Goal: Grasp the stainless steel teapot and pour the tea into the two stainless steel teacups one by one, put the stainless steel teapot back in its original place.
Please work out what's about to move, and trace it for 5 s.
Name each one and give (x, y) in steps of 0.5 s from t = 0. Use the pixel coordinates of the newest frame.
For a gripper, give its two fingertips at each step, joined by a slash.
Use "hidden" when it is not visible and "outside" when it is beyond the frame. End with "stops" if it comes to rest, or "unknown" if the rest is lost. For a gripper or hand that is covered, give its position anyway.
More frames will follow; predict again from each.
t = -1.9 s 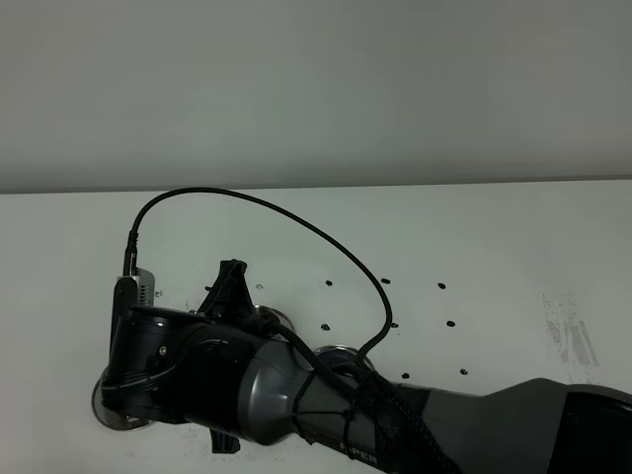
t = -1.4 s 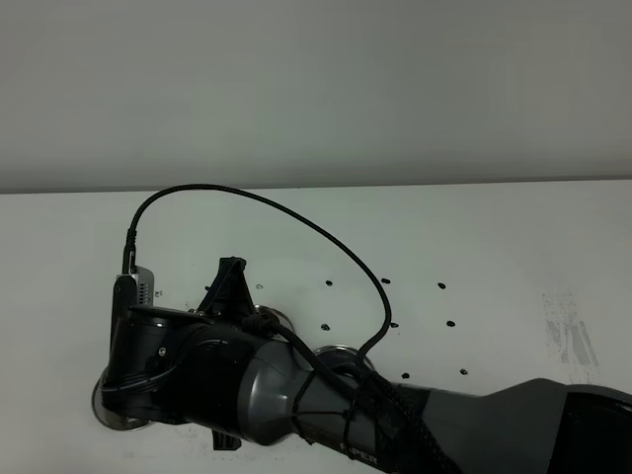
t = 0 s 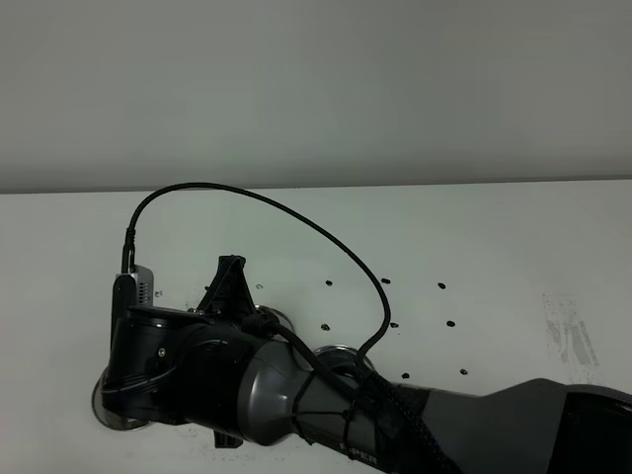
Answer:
stainless steel teapot: (202, 357) (201, 357) (200, 361) (200, 361) (197, 363) (196, 364) (195, 364) (194, 364) (192, 365) stops

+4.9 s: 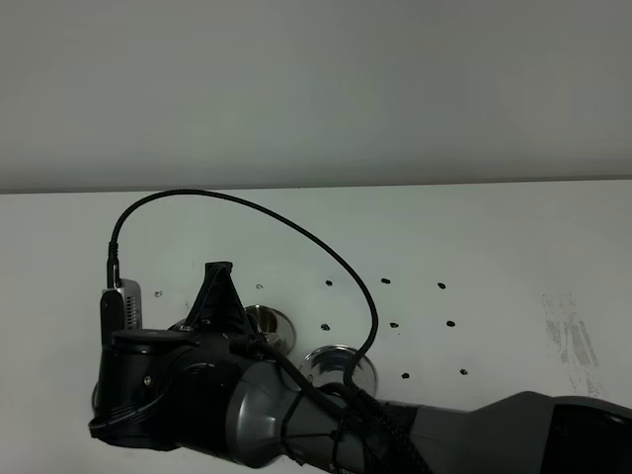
stainless steel teapot: (190, 366) (190, 367) (188, 362) (186, 357) (191, 364) (187, 399) (184, 417) (181, 426) (178, 433) (186, 422) (257, 307)
black robot gripper: (241, 350)/(241, 361) (241, 351)/(241, 363) (241, 355)/(238, 366) (240, 359)/(236, 370) (246, 374)/(241, 385) (244, 413)/(238, 424) (239, 432)/(234, 443) (235, 442)/(229, 453) (232, 450)/(226, 460) (241, 437)/(235, 448) (310, 323)/(304, 333)

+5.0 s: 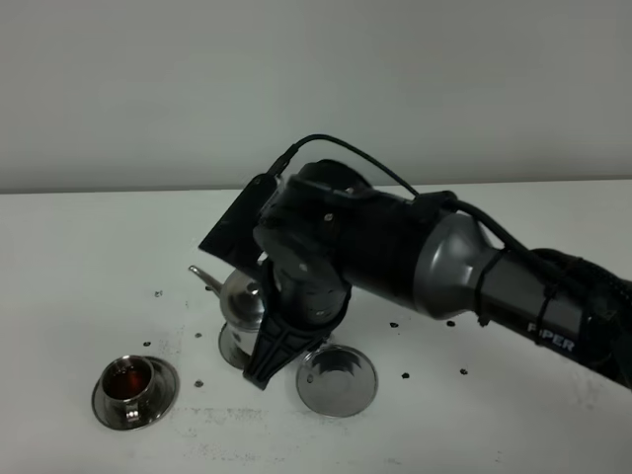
stainless steel teapot: (257, 307) (283, 299) (296, 307) (310, 315) (318, 319) (323, 316) (326, 311) (326, 309) (323, 309) (323, 305) (322, 300)
black robot gripper: (310, 323)/(304, 333) (336, 313)/(330, 323) (348, 316)/(343, 326) (360, 319)/(357, 329) (367, 318)/(364, 329) (369, 309)/(367, 320) (370, 301)/(369, 312) (370, 298)/(369, 309) (368, 298)/(368, 309) (368, 293)/(368, 304) (368, 288)/(368, 299)

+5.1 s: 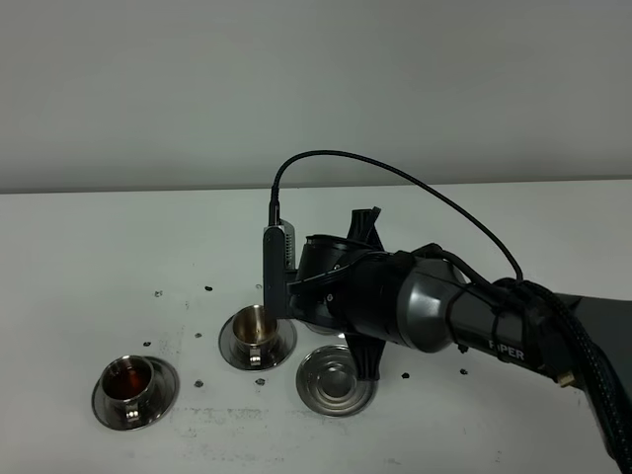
stainless steel teapot: (322, 299) (316, 302) (313, 302) (312, 301) (309, 301) stops
black robot gripper: (367, 287)/(367, 298) (363, 291)/(364, 302) (360, 291)/(361, 302) (359, 290)/(360, 301) (357, 290)/(358, 301) stops

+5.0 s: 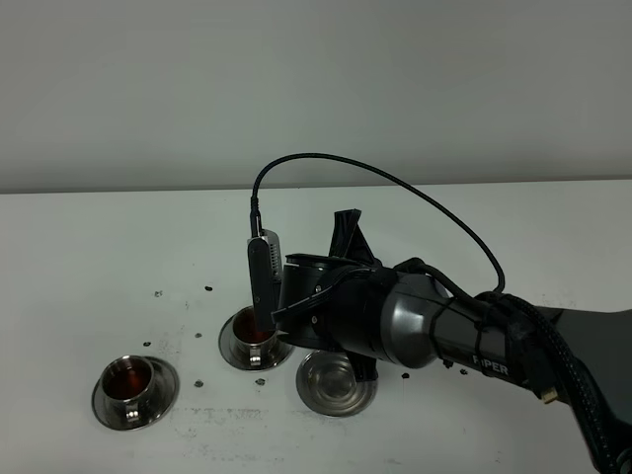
stainless steel teapot: (305, 300) (305, 299) (306, 301) (299, 292) (310, 283) (326, 250) (314, 266) (308, 278) (312, 276) (324, 264) (342, 294)
black robot gripper: (354, 288)/(354, 299) (354, 286)/(354, 297) (354, 289)/(354, 300) (348, 283)/(348, 293) (362, 281)/(359, 292) (376, 260)/(370, 270) (363, 279)/(357, 288) (355, 294)/(349, 302) (359, 291)/(353, 300) (373, 279)/(367, 288) (384, 315)/(376, 322)

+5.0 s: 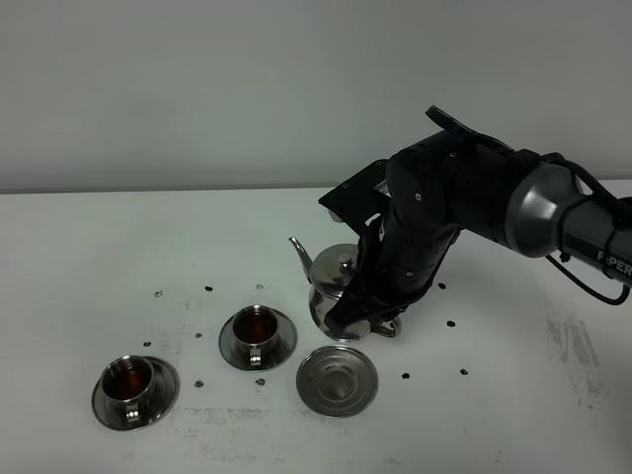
stainless steel teapot: (342, 291) (340, 323) (334, 337) (328, 352) (326, 360) (328, 360) (330, 361) stops
black robot gripper: (384, 312)/(376, 319) (381, 349)/(372, 356) (374, 363)/(365, 370) (367, 378)/(358, 385) (364, 385)/(355, 392) (366, 386)/(357, 393) (368, 386)/(359, 393) (371, 383)/(358, 391) (375, 377)/(357, 389) (379, 372)/(356, 386) (521, 284)/(506, 293)

